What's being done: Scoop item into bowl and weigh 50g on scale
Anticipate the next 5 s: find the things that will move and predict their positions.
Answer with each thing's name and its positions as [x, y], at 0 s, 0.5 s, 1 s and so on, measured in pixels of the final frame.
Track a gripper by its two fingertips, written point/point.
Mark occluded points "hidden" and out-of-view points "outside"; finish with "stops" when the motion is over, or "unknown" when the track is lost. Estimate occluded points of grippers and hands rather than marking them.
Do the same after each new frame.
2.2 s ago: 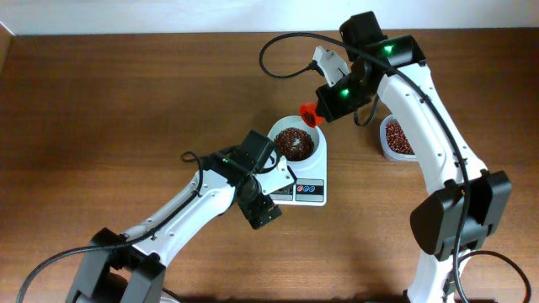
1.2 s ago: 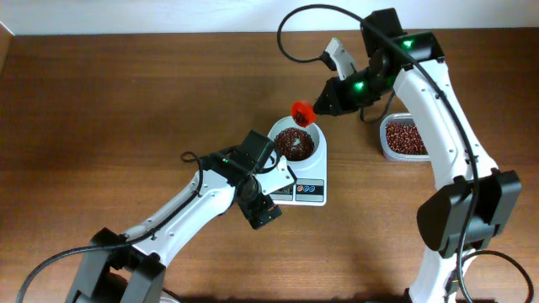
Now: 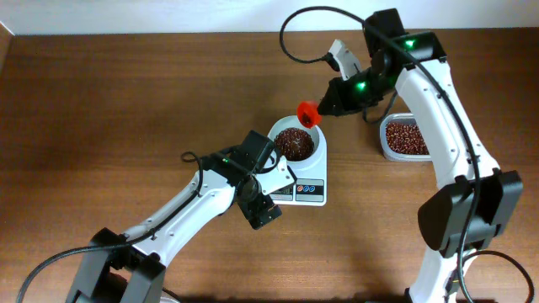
red measuring scoop: [325, 108] [326, 107] [338, 106] [369, 111] [404, 117] [431, 123] [425, 124] [418, 125] [419, 133] [419, 131] [423, 137]
robot's right gripper: [320, 110]/[320, 110] [319, 110]/[319, 110] [325, 109]/[326, 109] [412, 106]/[412, 106] [443, 120]/[443, 120] [422, 124]/[426, 125] [407, 121]/[443, 131] [402, 123]/[437, 136] [392, 125]/[428, 135] [412, 114]/[453, 119] [406, 98]/[445, 105]

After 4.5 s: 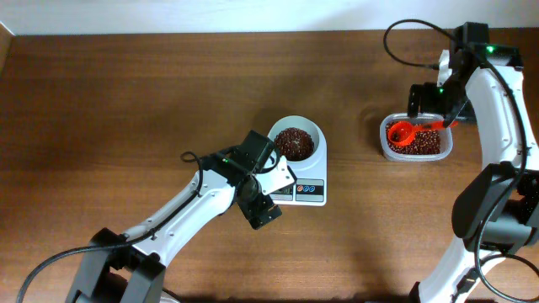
robot's right gripper: [412, 114]/[453, 119] [406, 98]/[445, 105] [391, 121]/[427, 131] [390, 121]/[426, 131] [366, 127]/[406, 129] [368, 128]/[408, 131] [368, 127]/[409, 129] [444, 146]/[509, 144] [454, 263]/[519, 260] [427, 182]/[484, 179] [389, 183]/[433, 181]

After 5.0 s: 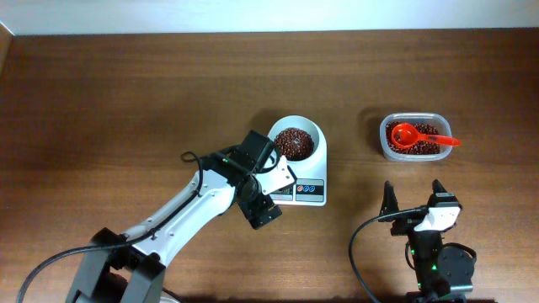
robot's left gripper: [253, 184]/[272, 217] [253, 184]/[272, 217] [253, 184]/[272, 217] [253, 184]/[272, 217] [261, 166]/[281, 200] [246, 149]/[273, 191] [224, 188]/[255, 229] [224, 186]/[261, 220] [180, 181]/[223, 196] [175, 180]/[219, 194] [175, 180]/[219, 194]

